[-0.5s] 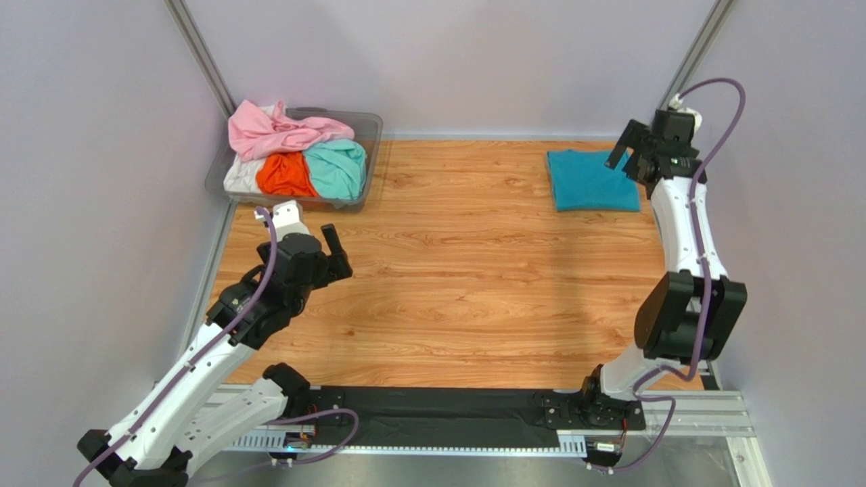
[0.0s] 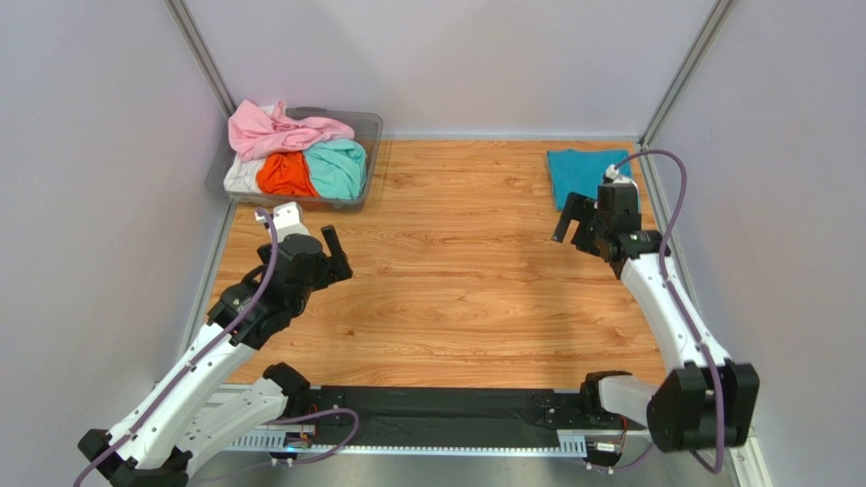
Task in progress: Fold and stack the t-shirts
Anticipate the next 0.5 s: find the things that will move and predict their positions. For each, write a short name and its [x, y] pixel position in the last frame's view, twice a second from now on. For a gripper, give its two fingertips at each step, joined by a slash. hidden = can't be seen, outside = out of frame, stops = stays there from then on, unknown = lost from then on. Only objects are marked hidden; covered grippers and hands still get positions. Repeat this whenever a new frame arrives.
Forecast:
robot's right gripper: [559, 232]/[597, 246] [567, 253]/[607, 267]

